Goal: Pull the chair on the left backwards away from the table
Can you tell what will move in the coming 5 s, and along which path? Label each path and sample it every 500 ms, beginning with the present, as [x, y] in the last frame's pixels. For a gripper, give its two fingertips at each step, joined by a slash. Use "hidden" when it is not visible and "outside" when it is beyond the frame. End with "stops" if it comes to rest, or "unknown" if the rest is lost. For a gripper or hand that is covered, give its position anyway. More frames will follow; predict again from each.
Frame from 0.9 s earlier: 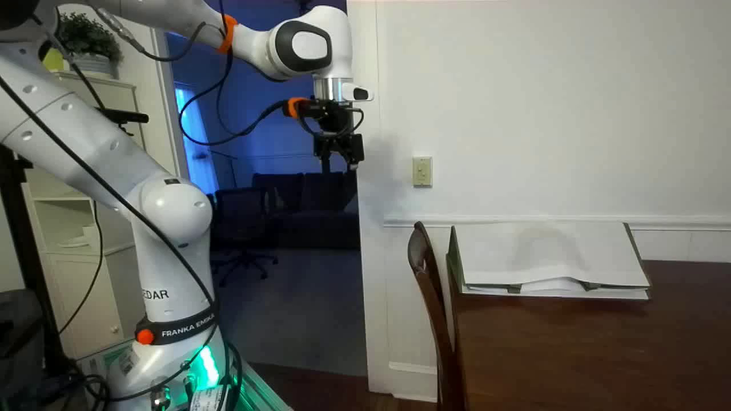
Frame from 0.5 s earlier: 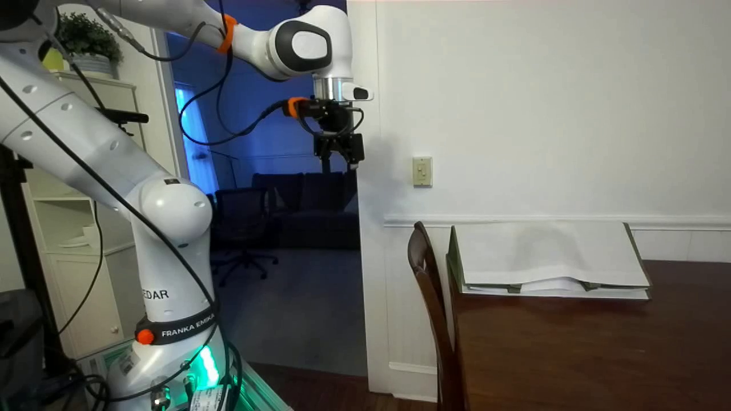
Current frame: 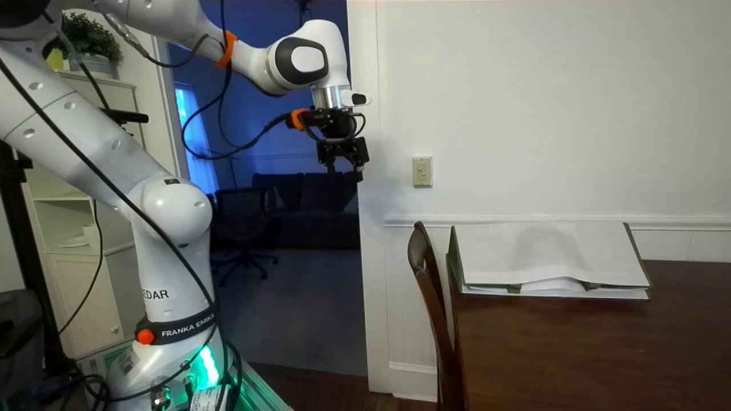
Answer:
dark wooden chair: [445, 331] [445, 331] [445, 331] [445, 331] [445, 331] [445, 331] [445, 331] [445, 331] [441, 331] [434, 333] [420, 335]
gripper: [360, 181]/[335, 179] [384, 195]/[359, 204] [396, 219]/[370, 228] [404, 227]/[378, 234] [412, 231]/[386, 240] [424, 247]/[398, 255] [424, 260]/[398, 265] [421, 261]/[394, 263] [417, 262]/[390, 261] [411, 262]/[384, 261] [396, 262]/[368, 260]

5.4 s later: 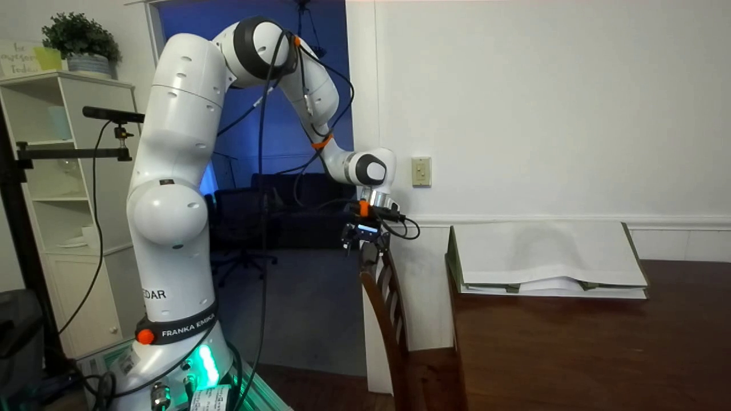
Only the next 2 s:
dark wooden chair: [408, 337] [390, 339] [378, 340] stops
gripper: [375, 263]/[349, 257] [352, 261]/[327, 251] [336, 260]/[313, 247] [343, 251]/[320, 240] [371, 220]/[346, 215]

